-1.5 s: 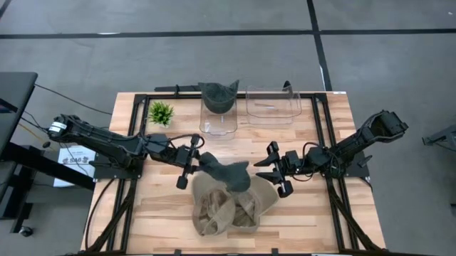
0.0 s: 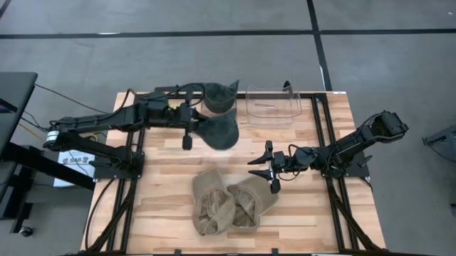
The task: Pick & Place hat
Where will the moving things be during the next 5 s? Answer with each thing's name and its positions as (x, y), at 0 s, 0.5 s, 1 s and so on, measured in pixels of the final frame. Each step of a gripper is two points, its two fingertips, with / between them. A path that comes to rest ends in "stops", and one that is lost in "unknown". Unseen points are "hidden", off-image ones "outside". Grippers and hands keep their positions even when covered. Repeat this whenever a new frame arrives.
dark green cap: (217, 129) (217, 120) (217, 111) stops
robot's left gripper: (214, 122)/(214, 123) (221, 109)/(221, 110) (216, 97)/(216, 98) (218, 98)/(218, 98) (223, 101)/(223, 102) (221, 104)/(221, 105) (220, 106)/(219, 109) (220, 104)/(219, 110) (217, 102)/(217, 111) (216, 106)/(216, 114) (212, 100)/(213, 108)

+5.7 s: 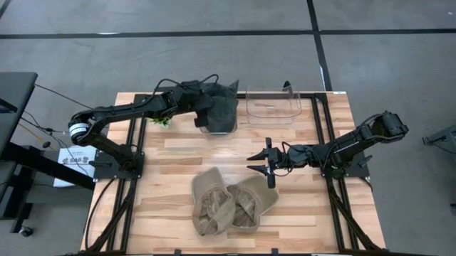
robot's left gripper: (211, 98)/(212, 106) (206, 92)/(208, 100) (207, 84)/(210, 92) (205, 117)/(207, 124) (195, 150)/(194, 157) (194, 154)/(193, 162) stops
robot's right gripper: (247, 166)/(247, 160) (247, 166)/(247, 160) (247, 166)/(247, 160) (247, 164)/(247, 159) (241, 146)/(242, 144) (244, 113)/(244, 113) (232, 102)/(232, 102) (222, 97)/(222, 97) (230, 89)/(230, 89) (234, 92)/(234, 92) (228, 92)/(228, 92)

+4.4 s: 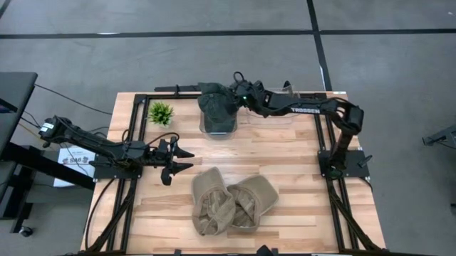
robot's right gripper: (235, 92)/(235, 92) (228, 90)/(228, 90) (227, 88)/(227, 88) (230, 83)/(230, 83) (219, 105)/(219, 104) (223, 108)/(226, 102) (216, 110)/(219, 104) (217, 105)/(219, 98) (220, 99)/(222, 92) (222, 101)/(222, 101) (222, 95)/(222, 95)

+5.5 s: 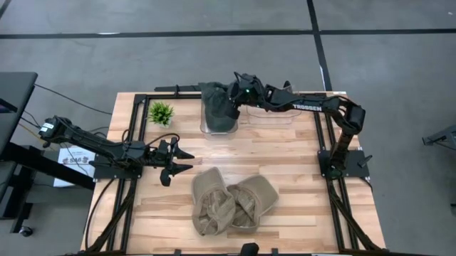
robot's left gripper: (195, 158)/(193, 167) (195, 158)/(193, 167) (195, 158)/(193, 167) (195, 159)/(193, 167) (194, 164)/(191, 172) stops
robot's right gripper: (226, 94)/(226, 94) (229, 98)/(229, 98) (228, 98)/(229, 95) (225, 103)/(228, 95) (243, 130)/(244, 122) (256, 153)/(258, 145) (265, 181)/(267, 173) (267, 200)/(268, 192) (268, 206)/(268, 199) (269, 206)/(269, 199) (272, 206)/(272, 200)

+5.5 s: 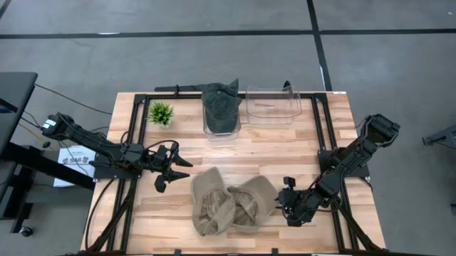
tan cap: (252, 203) (252, 203) (253, 201) (252, 200) (250, 190) (248, 184) stops
tan cap: (213, 203) (213, 203) (213, 203) (213, 203) (214, 198) (214, 192) (214, 189) stops
robot's right gripper: (276, 207)/(275, 201) (278, 205)/(278, 199) (280, 204)/(279, 198) (278, 201)/(277, 195) (275, 195)/(274, 191) (275, 194)/(275, 193) (269, 199)/(268, 198) (269, 201)/(268, 194) (269, 200)/(268, 193) (265, 199)/(264, 192) (261, 200)/(260, 194)

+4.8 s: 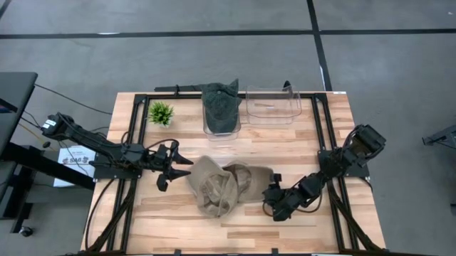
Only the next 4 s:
tan cap: (247, 183) (249, 178) (251, 174) (254, 169) (284, 158) (276, 165) (264, 163) (252, 157) (237, 152)
tan cap: (212, 187) (213, 186) (214, 184) (214, 183) (222, 178) (221, 178) (220, 178) stops
robot's right gripper: (263, 199)/(263, 192) (260, 198)/(259, 193) (261, 193)/(261, 193) (268, 186)/(268, 185) (293, 177)/(293, 176) (281, 190)/(281, 190) (275, 177)/(275, 176) (258, 175)/(258, 175) (255, 169)/(255, 169)

